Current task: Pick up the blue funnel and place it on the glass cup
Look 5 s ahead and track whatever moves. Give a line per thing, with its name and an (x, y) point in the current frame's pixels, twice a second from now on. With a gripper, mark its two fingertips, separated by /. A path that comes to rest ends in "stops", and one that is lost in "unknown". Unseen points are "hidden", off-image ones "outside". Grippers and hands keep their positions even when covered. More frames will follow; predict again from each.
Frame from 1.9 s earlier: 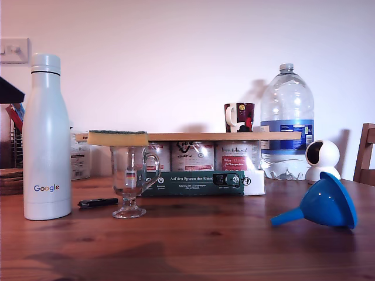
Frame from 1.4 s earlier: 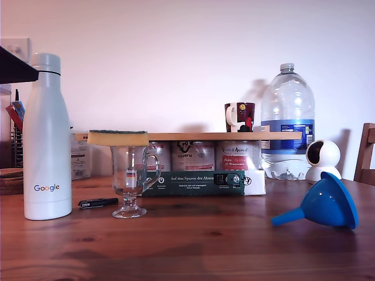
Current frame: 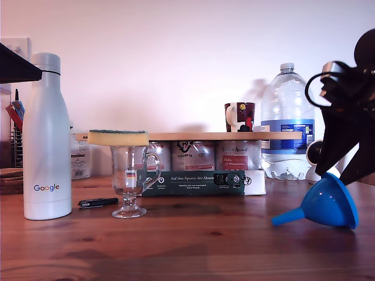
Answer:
blue funnel: (323, 204) (323, 204) (322, 203) (309, 209) (299, 212) (288, 216) (284, 217) (281, 215) (244, 161) (219, 127) (198, 102)
yellow and green sponge: (118, 138) (118, 138) (118, 138) (118, 138) (118, 138) (118, 138) (115, 137) (82, 200) (75, 216) stops
left gripper: (41, 76)/(41, 74) (42, 64)/(42, 62) (42, 63)/(42, 61) (53, 98)/(53, 96) (74, 102)/(74, 100) (96, 106)/(96, 103) (102, 131)/(102, 128) (102, 122)/(102, 120) (86, 112)/(86, 110) (81, 111)/(81, 108) (79, 104)/(80, 102)
right gripper: (319, 174)/(341, 184) (319, 181)/(344, 190) (325, 188)/(335, 190) (313, 192)/(322, 193) (302, 195)/(311, 196) (291, 198)/(300, 199) (287, 200)/(296, 200) (284, 199)/(294, 199) (250, 146)/(258, 146) (225, 121)/(231, 119) (205, 100)/(209, 97)

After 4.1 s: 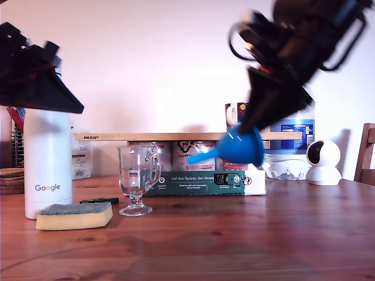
blue funnel: (234, 147) (215, 123) (194, 96) (171, 70) (160, 86) (148, 103) (142, 119) (139, 134) (135, 148) stops
left gripper: (81, 111)/(82, 108) (80, 111)/(81, 108) (79, 102)/(80, 100) (77, 92)/(78, 90) (78, 91)/(79, 88) (79, 89)/(80, 87) (80, 89)/(81, 87) (80, 88)/(81, 86) (81, 87)/(81, 84) stops
right gripper: (242, 132)/(250, 133) (221, 118)/(226, 115) (201, 95)/(205, 92) (182, 70)/(184, 67) (171, 87)/(173, 83) (160, 103)/(163, 99) (154, 118)/(157, 114) (152, 127)/(154, 122) (150, 128)/(151, 122) (153, 109)/(154, 104) (161, 73)/(162, 69)

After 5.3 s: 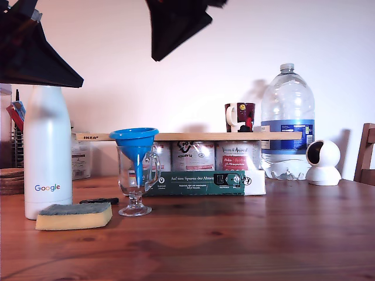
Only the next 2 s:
left gripper: (81, 84)/(82, 81) (65, 85)/(66, 82) (49, 85)/(50, 83) (46, 90)/(47, 88) (35, 93)/(36, 91)
right gripper: (156, 60)/(155, 57) (195, 79)/(193, 75) (234, 98)/(231, 94) (328, 99)/(325, 95) outside

